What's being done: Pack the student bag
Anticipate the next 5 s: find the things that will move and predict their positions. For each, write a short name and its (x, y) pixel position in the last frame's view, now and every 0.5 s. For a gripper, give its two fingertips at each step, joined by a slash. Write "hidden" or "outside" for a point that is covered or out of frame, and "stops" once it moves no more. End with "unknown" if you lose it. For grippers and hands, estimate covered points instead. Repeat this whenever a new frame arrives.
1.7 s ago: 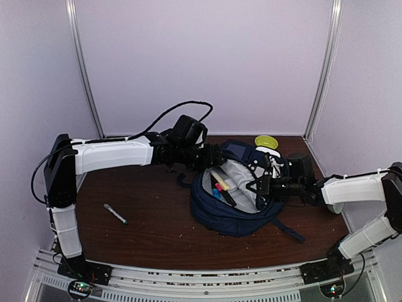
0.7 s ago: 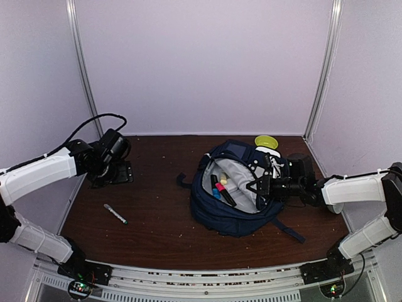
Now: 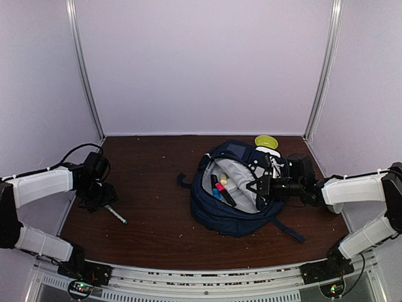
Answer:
navy backpack: (239, 187) (239, 187) (239, 187) (239, 187) (239, 187) (239, 187) (239, 187) (239, 187) (239, 187) (239, 188) (235, 195)
white pen with green tip: (116, 214) (117, 213) (118, 212) (120, 207) (144, 178) (185, 165) (213, 172) (213, 186) (213, 186) (213, 186) (209, 198)
pale yellow highlighter: (224, 179) (224, 179) (224, 179) (224, 179) (224, 179) (224, 179) (224, 179) (224, 179) (224, 179) (224, 179) (219, 186)
left gripper: (114, 203)/(104, 208) (116, 204)/(109, 208) (117, 205)/(113, 207) (120, 200)/(117, 201) (145, 170)/(143, 170) (187, 156)/(185, 155) (216, 162)/(214, 160) (223, 166)/(221, 159) (211, 179)/(211, 172) (199, 191)/(202, 186) (190, 205)/(192, 202)

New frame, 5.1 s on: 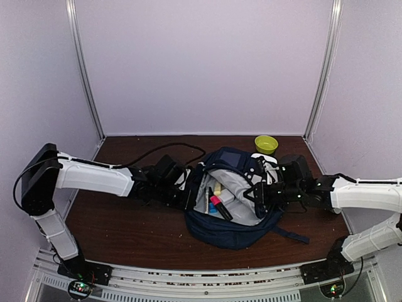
navy backpack: (234, 197) (239, 206) (238, 206) (237, 206) (237, 206) (237, 206) (237, 206) (236, 208) (235, 209) stops
white pen with green tip: (207, 201) (215, 216) (214, 216) (214, 216) (214, 216) (214, 216) (214, 217) (215, 220) (215, 223) (215, 225) hidden
pale yellow highlighter: (217, 188) (218, 201) (218, 201) (218, 201) (218, 201) (218, 201) (218, 202) (217, 205) (216, 208) (216, 209) hidden
left gripper: (188, 209)/(190, 206) (204, 229)/(208, 221) (190, 202)/(194, 195) (193, 191)/(196, 183) (202, 190)/(204, 184) (203, 189)/(205, 186) (203, 190)/(204, 188) (198, 195)/(199, 193) (193, 200)/(195, 198) (189, 205)/(191, 202) (188, 208)/(189, 206)
right gripper: (244, 193)/(244, 196) (257, 199)/(258, 202) (257, 202)/(257, 205) (256, 203)/(257, 206) (256, 203)/(257, 206) (256, 203)/(257, 206) (256, 203)/(256, 206) (254, 204)/(255, 207) (253, 205)/(253, 208) (245, 195)/(245, 200) (230, 174)/(231, 181)

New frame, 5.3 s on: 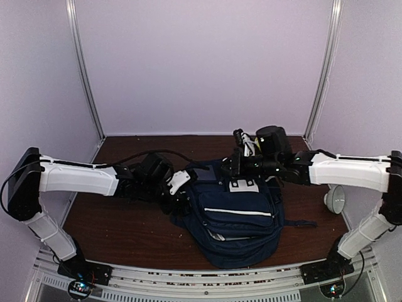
navy backpack: (234, 212) (233, 213) (234, 216) (238, 223) (239, 226) (229, 228) (217, 229) (211, 227) (209, 228) (217, 233) (224, 236)
left gripper: (187, 210)/(188, 208) (187, 213)/(188, 210) (189, 221)/(191, 218) (193, 230)/(195, 227) (194, 221)/(197, 218) (208, 210)/(210, 206) (219, 200)/(220, 194) (215, 198)/(214, 192) (208, 200)/(207, 194) (198, 211)/(199, 204) (189, 219)/(192, 212)
right gripper: (222, 162)/(222, 171) (195, 182)/(198, 188) (189, 191)/(191, 194) (191, 188)/(193, 191) (201, 177)/(202, 180) (204, 186)/(206, 189) (206, 194)/(207, 198) (195, 192)/(197, 195) (188, 190)/(190, 193) (188, 189)/(190, 192) (192, 187)/(194, 190)

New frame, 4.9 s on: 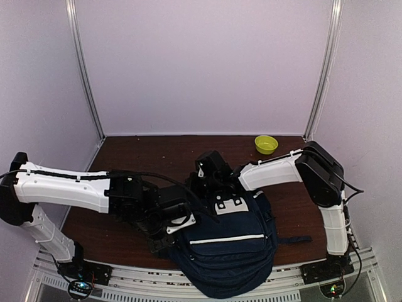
navy backpack: (223, 238) (232, 222) (240, 206) (237, 202) (232, 199) (223, 194) (215, 190) stops
left gripper: (188, 220)/(191, 214) (193, 208)/(195, 203) (197, 195)/(200, 192) (191, 192)/(194, 189) (185, 189)/(188, 186) (186, 198)/(189, 195) (190, 206)/(193, 203) (206, 215)/(210, 212) (171, 207)/(176, 198) (151, 206)/(156, 195) (148, 209)/(154, 199)
right gripper: (188, 189)/(190, 192) (220, 174)/(223, 180) (252, 159)/(255, 168) (230, 189)/(234, 197) (203, 224)/(207, 230) (212, 212)/(215, 217) (223, 202)/(225, 205) (238, 204)/(240, 207) (205, 207)/(207, 215) (172, 211)/(176, 218) (169, 211)/(172, 216)

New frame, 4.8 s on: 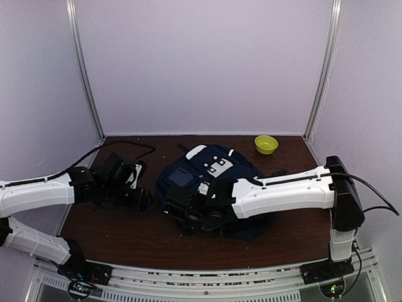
navy backpack: (215, 191) (215, 191) (219, 188) (222, 187) (223, 187) (223, 187) (225, 188) (226, 191) (227, 193) stops
left gripper: (148, 209)/(153, 199) (149, 208)/(155, 199) (153, 209)/(158, 201) (176, 211)/(181, 203) (210, 212)/(212, 204) (225, 212)/(226, 208) (228, 201)/(229, 197) (233, 192)/(235, 189) (235, 191)/(237, 188) stops
right gripper: (166, 209)/(170, 216) (175, 215)/(177, 218) (197, 214)/(199, 217) (243, 211)/(245, 214) (255, 210)/(256, 214) (259, 211)/(261, 214) (262, 206)/(263, 210) (249, 207)/(251, 213) (242, 212)/(244, 217) (239, 213)/(241, 218) (237, 212)/(239, 216)

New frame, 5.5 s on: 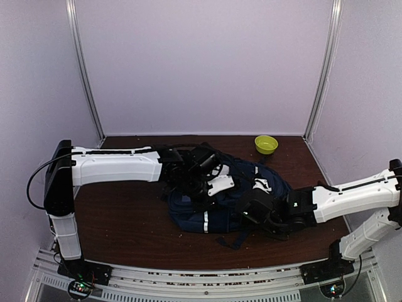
navy backpack: (228, 194) (224, 194) (209, 196) (202, 195) (202, 195) (201, 195) (202, 192) stops
left gripper: (236, 190)/(237, 187) (232, 190)/(234, 187) (209, 192)/(210, 189) (195, 194)/(197, 189) (185, 206)/(188, 199) (192, 224)/(193, 218) (191, 216)/(193, 209) (193, 209)/(196, 201) (209, 209)/(210, 202) (224, 209)/(225, 203) (235, 209)/(235, 203)
right gripper: (235, 212)/(237, 215) (260, 214)/(262, 217) (251, 208)/(252, 211) (241, 210)/(242, 214) (237, 212)/(238, 215) (230, 215)/(232, 219) (225, 217)/(227, 220) (222, 217)/(223, 220) (226, 214)/(227, 218) (231, 211)/(232, 215) (234, 209)/(235, 213)

